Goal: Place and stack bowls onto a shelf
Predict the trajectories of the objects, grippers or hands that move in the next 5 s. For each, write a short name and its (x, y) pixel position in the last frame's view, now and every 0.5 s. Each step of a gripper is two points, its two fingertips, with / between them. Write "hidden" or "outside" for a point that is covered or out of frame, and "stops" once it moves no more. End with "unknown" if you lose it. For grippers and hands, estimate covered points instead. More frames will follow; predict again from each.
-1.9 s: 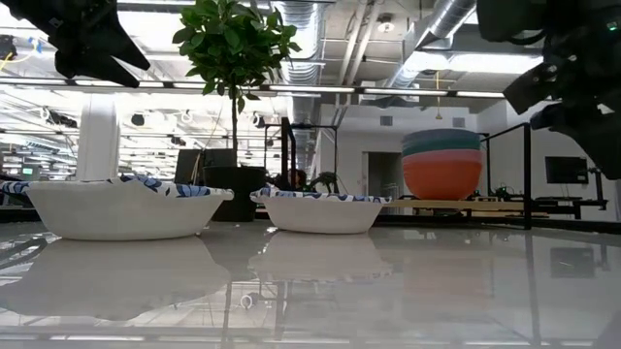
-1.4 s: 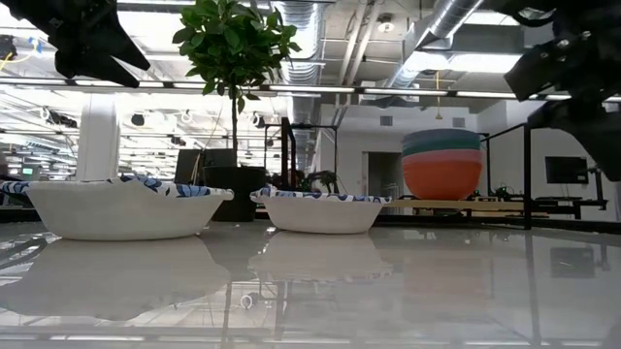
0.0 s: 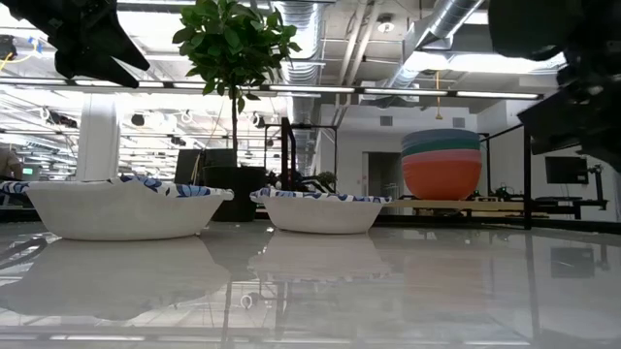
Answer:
white bowl with blue pattern: hidden (541, 180) (362, 103) (344, 129) (340, 176) (339, 181) (338, 186) stops
white bowl with blue pattern: (321, 210) (321, 210) (321, 210) (321, 210) (321, 210) (321, 210) (321, 210) (321, 210) (321, 210) (330, 204) (334, 184)
robot's right gripper: outside (492, 144)/(492, 144) (370, 87)/(371, 88) (366, 127)/(367, 127) (367, 172)/(367, 172) (356, 161)/(364, 165) (371, 119)/(380, 125) (449, 119)/(452, 118) (416, 135)/(430, 147) (378, 182)/(391, 192) (377, 204)/(386, 209)

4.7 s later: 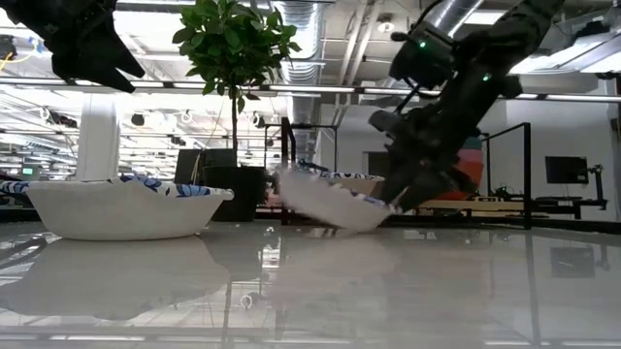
white bowl with blue pattern: (336, 200) (332, 174) (329, 149) (351, 118) (348, 136) (347, 156) (347, 160) (345, 165) (342, 172) (339, 178) (339, 179)
robot's right gripper: (380, 204)/(394, 212) (380, 205)/(380, 205) (371, 151)/(372, 152) (394, 105)/(395, 105) (380, 134)/(381, 134) (379, 142)/(381, 144) (369, 127)/(377, 138) (382, 123)/(388, 126) (384, 145)/(384, 145) (378, 158)/(379, 158) (376, 156)/(377, 156)

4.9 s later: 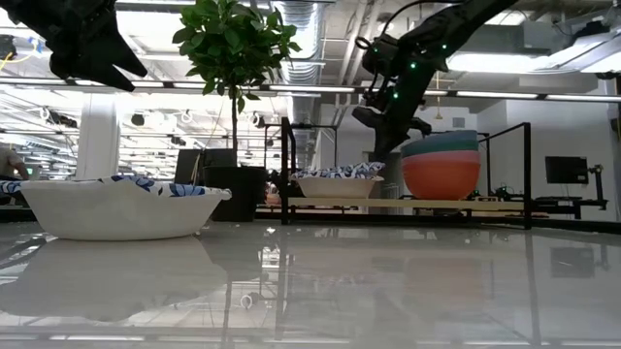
white bowl with blue pattern: (117, 207) (117, 207) (117, 207) (117, 207) (117, 207) (108, 207) (93, 207) (78, 207) (72, 207) stops
robot's left gripper: (135, 87)/(146, 74) (135, 87)/(146, 74) (135, 87)/(146, 74) (133, 91)/(141, 77) (133, 91)/(141, 76) (134, 90)/(143, 76) (133, 91)/(142, 77) (132, 92)/(141, 79) (106, 116)/(120, 97) (92, 127)/(111, 108) (92, 133)/(110, 117)
robot's right gripper: (375, 158)/(376, 158) (370, 154)/(370, 154) (371, 152)/(372, 152) (335, 74)/(336, 77) (250, 126)/(243, 115) (243, 154)/(226, 131) (226, 202)/(206, 173) (220, 196)/(208, 179) (217, 149)/(225, 143) (178, 134)/(198, 157) (173, 174)/(201, 200)

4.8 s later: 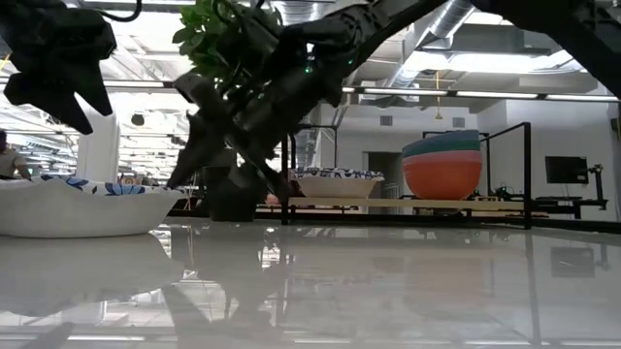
white bowl with blue pattern: (72, 207) (72, 207) (85, 195) (99, 184) (103, 192) (105, 206) (183, 173) (262, 140) (341, 107) (338, 130) (336, 153)
robot's left gripper: (92, 131)/(110, 114) (94, 134)/(112, 121) (95, 134)/(114, 121) (96, 134)/(114, 121) (97, 134)/(116, 120) (98, 139)/(116, 129) (100, 138)/(118, 129) stops
robot's right gripper: (172, 176)/(200, 203) (176, 176)/(194, 193) (193, 191)/(193, 191) (201, 199)/(211, 206) (180, 183)/(212, 207) (175, 186)/(205, 210) (195, 203)/(196, 203) (273, 138)/(274, 138) (374, 95)/(374, 95) (375, 135)/(375, 135) (366, 154)/(366, 154)

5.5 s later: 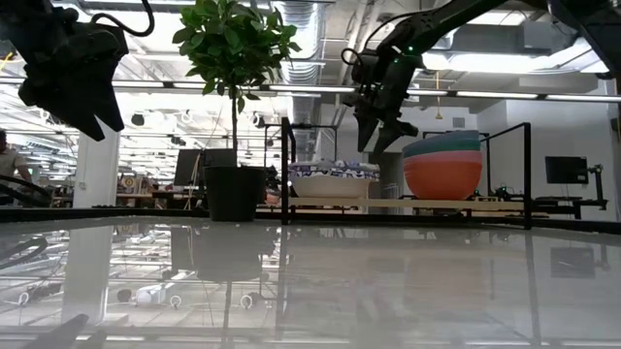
white bowl with blue pattern: hidden hidden hidden hidden hidden hidden hidden hidden (50, 183) (192, 141) (233, 114)
robot's left gripper: (104, 136)/(122, 127) (79, 144)/(87, 127) outside outside outside outside outside outside (27, 198)/(27, 198) (188, 137)/(188, 137) (200, 139)/(200, 139)
robot's right gripper: (359, 150)/(372, 157) (362, 98)/(376, 109) (358, 74)/(370, 85) (357, 72)/(369, 84) (357, 72)/(369, 83) (354, 66)/(365, 79) (353, 62)/(363, 75) (351, 58)/(362, 72) (357, 52)/(370, 65) (310, 66)/(330, 82) (289, 51)/(310, 71)

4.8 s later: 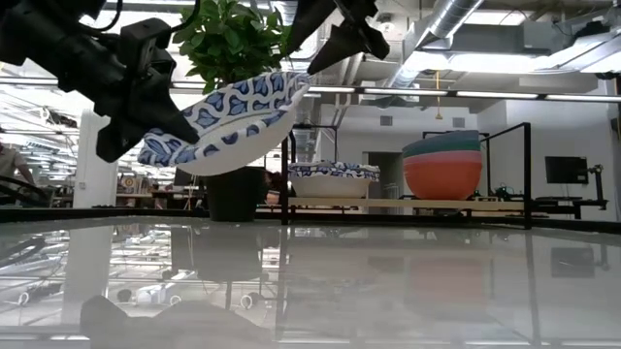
white bowl with blue pattern: (226, 125) (244, 97) (245, 106) (289, 123) (335, 126) (348, 111) (332, 150) (332, 156) (334, 161) (335, 164) (334, 168)
robot's left gripper: (197, 139)/(197, 139) (213, 119)/(213, 119) (211, 124)/(211, 124) (223, 103)/(227, 80) (222, 107)/(233, 72) (220, 110)/(231, 76) (220, 111)/(231, 77) stops
robot's right gripper: (290, 54)/(311, 74) (280, 60)/(301, 81) (294, 80)/(295, 80) (307, 94)/(308, 94) (362, 107)/(362, 107) (379, 113)/(379, 113) (355, 151)/(356, 151) (359, 151)/(360, 152) (360, 155)/(362, 156) (355, 152)/(364, 158) (365, 134)/(380, 142)

